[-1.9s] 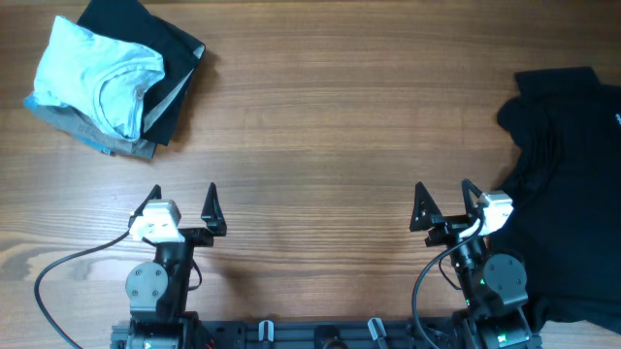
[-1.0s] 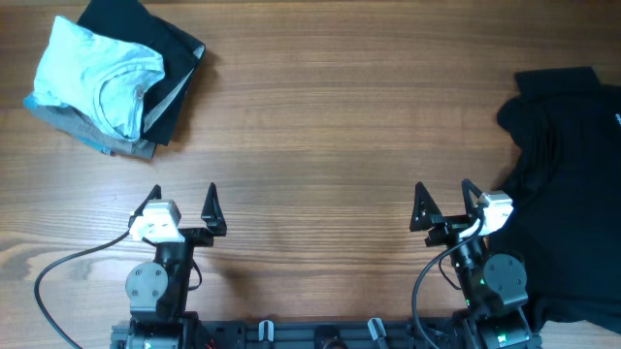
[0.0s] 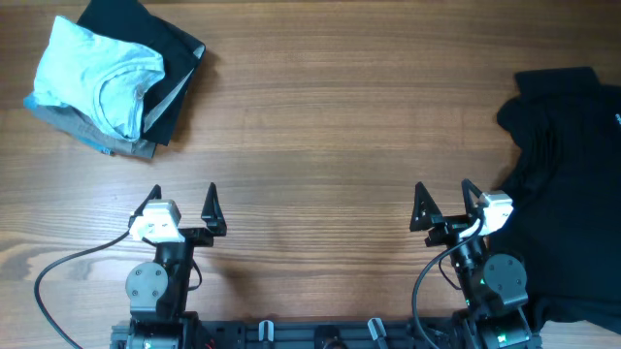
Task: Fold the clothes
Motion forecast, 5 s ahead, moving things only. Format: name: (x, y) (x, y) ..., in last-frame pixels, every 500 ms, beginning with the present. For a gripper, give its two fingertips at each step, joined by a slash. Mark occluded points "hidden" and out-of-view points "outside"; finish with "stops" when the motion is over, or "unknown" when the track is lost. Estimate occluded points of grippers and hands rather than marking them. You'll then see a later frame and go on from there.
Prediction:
robot's left gripper: (160, 185)/(211, 184) (160, 185)/(211, 184) (160, 185)/(211, 184) (160, 185)/(211, 184) (165, 182)/(216, 184) (194, 178)/(239, 192) (178, 154)/(229, 158) (188, 144)/(237, 145) stops
robot's right gripper: (419, 185)/(462, 182) (419, 185)/(462, 182) (419, 185)/(462, 182) (419, 185)/(462, 182) (406, 192)/(448, 183) (395, 202)/(436, 188) (376, 183)/(417, 175) (449, 107)/(495, 123) (521, 145)/(544, 164) (524, 173)/(540, 189) (526, 174)/(527, 174)

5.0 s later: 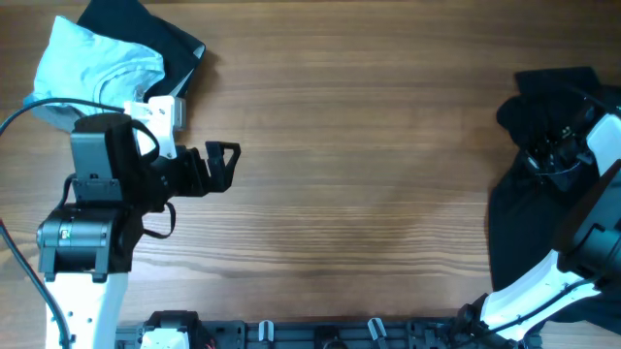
black polo shirt: (572, 197) (557, 194) (510, 192) (462, 189) (430, 188) (408, 187) (386, 187) (360, 188) (350, 188) (330, 181) (309, 174)
robot's left gripper: (188, 148)/(236, 148) (182, 148)/(232, 146) (167, 141)/(219, 138) (220, 135)/(263, 139) (302, 153)/(338, 166) (292, 167)/(299, 169) (209, 183)/(209, 183) (201, 144)/(216, 139) (293, 111)/(293, 111) (260, 115)/(260, 115) (215, 113)/(218, 112)
robot's right gripper: (526, 174)/(527, 174) (453, 125)/(453, 126) (292, 183)/(308, 174) (374, 104)/(413, 105) (438, 106)/(480, 119) (437, 107)/(480, 119) (453, 124)/(481, 133) (438, 149)/(463, 157) (431, 154)/(458, 162) (429, 173)/(459, 183) (428, 197)/(459, 211)

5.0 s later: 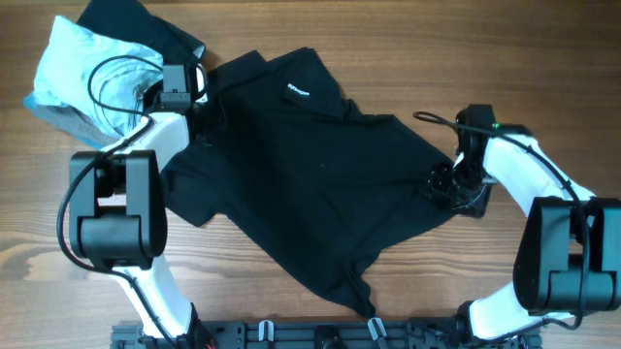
black polo shirt: (309, 174) (308, 174) (403, 177) (403, 177) (399, 176) (347, 163) (353, 164) (358, 164) stops
robot's left gripper: (215, 113)/(218, 112) (195, 84)/(215, 80) (205, 111)/(237, 107) (258, 120)/(258, 120) (271, 121)/(271, 121) (220, 114)/(230, 112) (205, 106)/(242, 98) (201, 175)/(235, 164) (209, 220)/(227, 214) (230, 220)/(230, 220) (231, 219)/(231, 219)
robot's right gripper: (428, 197)/(459, 211) (486, 183)/(487, 184) (553, 120)/(578, 150) (493, 118)/(517, 144) (471, 137)/(498, 160) (453, 193)/(475, 215) (486, 210)/(487, 213) (493, 178)/(514, 205) (476, 188)/(497, 213) (455, 222)/(475, 248) (481, 180)/(482, 183)

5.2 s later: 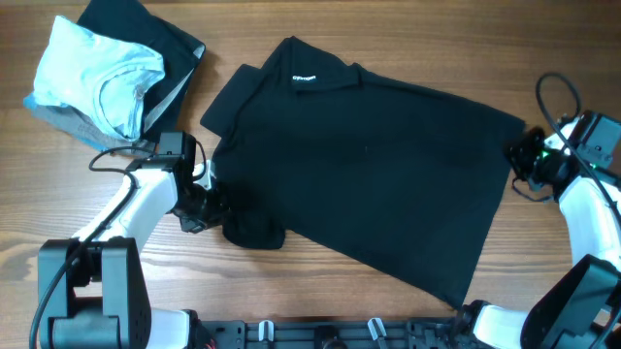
black polo shirt: (361, 165) (361, 165) (361, 165) (373, 156) stops
robot's left gripper: (230, 220)/(232, 219) (225, 221)/(236, 216) (225, 221)/(237, 216) (225, 221)/(237, 216) (226, 221)/(239, 215) (223, 219)/(243, 210) (222, 217)/(244, 207) stops
robot's right gripper: (504, 142)/(508, 150) (507, 120)/(529, 142) (515, 129)/(516, 129) (536, 67)/(558, 90) (525, 113)/(551, 150) (489, 205)/(513, 246) (480, 242)/(492, 268) (478, 237)/(492, 268) (466, 241)/(480, 274) (471, 242)/(482, 265) (474, 232)/(488, 265)

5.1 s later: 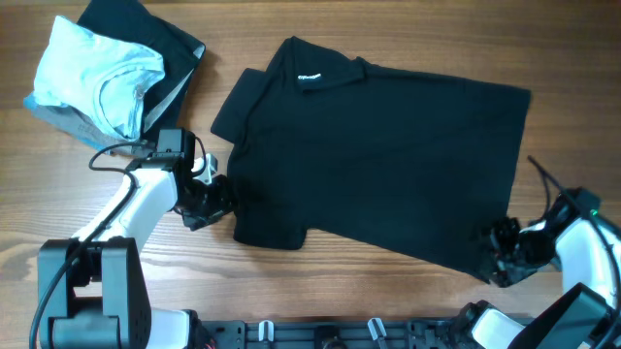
black polo shirt: (373, 156) (372, 153) (371, 150) (371, 147) (371, 147) (376, 141) (381, 135) (384, 131) stops
robot's left gripper: (220, 218)/(247, 205) (219, 216)/(247, 203) (221, 215)/(246, 204) (233, 207)/(250, 200) (253, 227)/(262, 224) (253, 176)/(253, 176) (257, 112)/(258, 112) (265, 106)/(265, 106) (266, 92)/(266, 92) (254, 88)/(287, 80) (246, 138)/(274, 129)
robot's right gripper: (468, 242)/(479, 270) (461, 259)/(467, 278) (476, 246)/(476, 247) (489, 228)/(489, 229) (489, 228)/(489, 228) (489, 228)/(489, 228) (499, 218)/(500, 219) (499, 210)/(500, 211) (497, 188)/(497, 188) (487, 156)/(505, 187) (466, 184)/(486, 214)

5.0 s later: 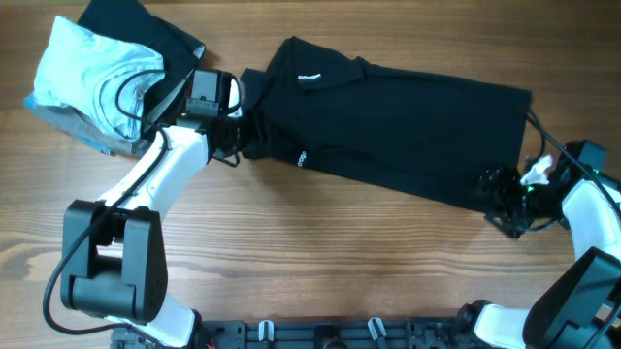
black polo shirt: (386, 127) (384, 127) (381, 127) (373, 132) (372, 134) (371, 135) (371, 135) (371, 135) (371, 135) (374, 136) (376, 136)
robot's left gripper: (246, 138)/(274, 129) (229, 147)/(260, 143) (243, 144)/(243, 144) (235, 167)/(237, 166) (235, 179)/(253, 173) (235, 107)/(258, 101) (276, 98)/(300, 97) (292, 101)/(309, 102) (296, 101)/(297, 101) (284, 90)/(284, 90) (257, 85)/(299, 80)
robot's right gripper: (466, 184)/(486, 214) (455, 211)/(476, 245) (462, 210)/(476, 238) (488, 213)/(488, 214) (498, 188)/(526, 227) (500, 148)/(519, 177) (470, 119)/(496, 142) (476, 116)/(503, 141) (490, 106)/(518, 128) (500, 90)/(526, 108) (479, 108)/(504, 130)

